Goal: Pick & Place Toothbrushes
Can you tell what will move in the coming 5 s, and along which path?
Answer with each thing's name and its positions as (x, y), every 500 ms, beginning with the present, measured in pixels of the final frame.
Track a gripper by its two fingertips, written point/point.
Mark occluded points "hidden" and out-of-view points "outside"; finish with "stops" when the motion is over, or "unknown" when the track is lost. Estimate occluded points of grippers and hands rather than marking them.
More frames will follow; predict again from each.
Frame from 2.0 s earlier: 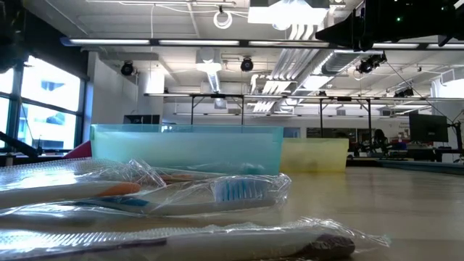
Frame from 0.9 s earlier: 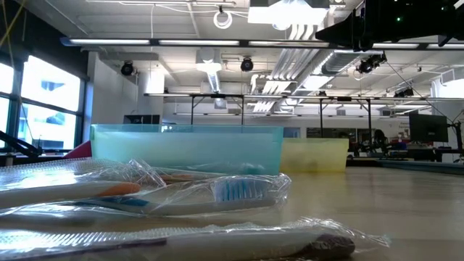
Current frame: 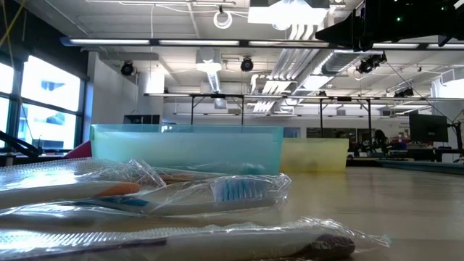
wrapped teal and white toothbrush: hidden hidden hidden (11, 107) (28, 76) (43, 50) (48, 64) (91, 75) (139, 80) (164, 90) (179, 101)
robot's left gripper: outside outside outside outside (55, 79)/(55, 79) (82, 46)/(83, 46) (86, 39)/(86, 39) (140, 50)/(140, 50) (164, 75)/(165, 75) (173, 93)/(173, 93) (204, 96)/(204, 96)

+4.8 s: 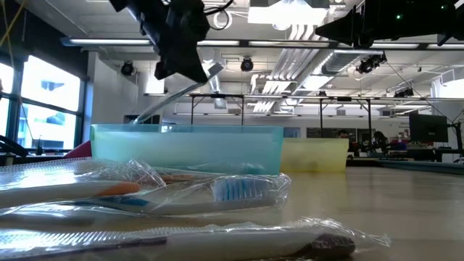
wrapped teal and white toothbrush: (178, 94) (182, 111) (186, 128) (186, 130) (186, 132) hidden hidden hidden hidden hidden hidden
robot's left gripper: (203, 83)/(203, 83) (206, 116)/(206, 116) (209, 120)/(212, 117) (207, 122)/(213, 117) (202, 126)/(207, 124) (204, 131)/(209, 131) (200, 126)/(205, 125) (190, 122)/(195, 121) (172, 124)/(176, 125) (158, 111)/(160, 111) (142, 102)/(142, 102)
robot's right gripper: (316, 31)/(316, 31) (316, 31)/(316, 31) (316, 31)/(316, 31) (316, 31)/(316, 31) (316, 31)/(316, 31) (316, 31)/(316, 31) (316, 32)/(316, 32) (316, 32)/(316, 32) (316, 32)/(316, 32) (315, 35)/(315, 35) (308, 37)/(308, 37)

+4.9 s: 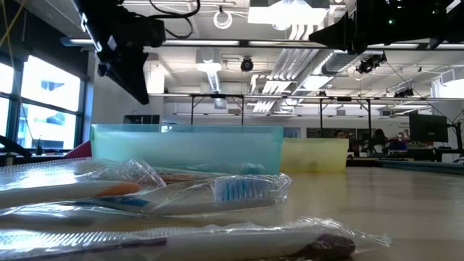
robot's left gripper: (147, 102)/(147, 102) (112, 125)/(112, 125) (42, 117)/(42, 117) outside outside outside outside outside outside outside outside
robot's right gripper: (309, 37)/(309, 37) (305, 25)/(305, 25) (306, 20)/(306, 20) stops

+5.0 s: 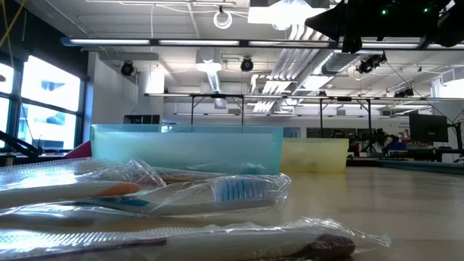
wrapped grey and white toothbrush: hidden hidden (40, 56) (90, 88) (147, 93) (164, 90) (170, 113) (176, 133) (177, 139) hidden hidden
robot's left gripper: outside outside (59, 60)/(62, 55) (129, 60)/(131, 57) (168, 62)/(169, 60) (172, 61)/(173, 60) (177, 80)/(179, 79) (179, 110)/(181, 109) (175, 116)/(183, 111) stops
robot's right gripper: (305, 21)/(305, 21) (305, 21)/(305, 21) (305, 21)/(305, 21) (306, 20)/(306, 20) (305, 25)/(306, 25) (306, 29)/(306, 29) (306, 30)/(306, 30) (306, 32)/(306, 32) stops

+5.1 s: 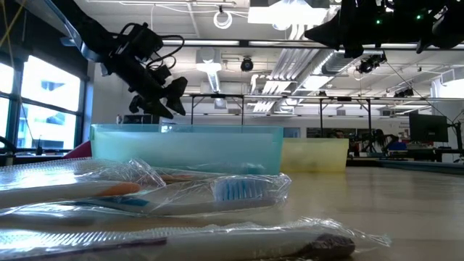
robot's left gripper: (173, 115)/(184, 112) (177, 116)/(187, 112) (194, 98)/(202, 93) (181, 74)/(190, 71) (165, 70)/(171, 64) (163, 65)/(165, 56) (164, 49)/(162, 30) (170, 20)/outside (178, 24)/outside (175, 22)/outside (129, 44)/(126, 3)

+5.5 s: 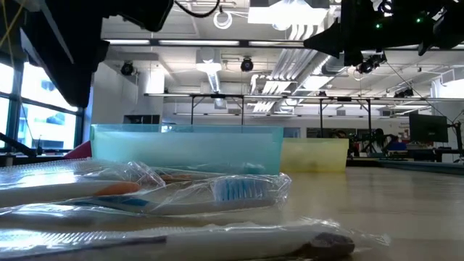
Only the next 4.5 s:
wrapped orange and white toothbrush: (70, 188) (70, 188) (70, 188) (70, 188) (70, 188) (70, 190) (72, 155) (74, 97) (112, 81) (191, 54)
robot's left gripper: (81, 103)/(86, 68) (32, 114)/(37, 66) outside (7, 226)/outside (13, 227)/(6, 210) (14, 227)/(10, 221) outside (33, 118)/(31, 112) (176, 77)/(177, 72) (230, 37)/(231, 34)

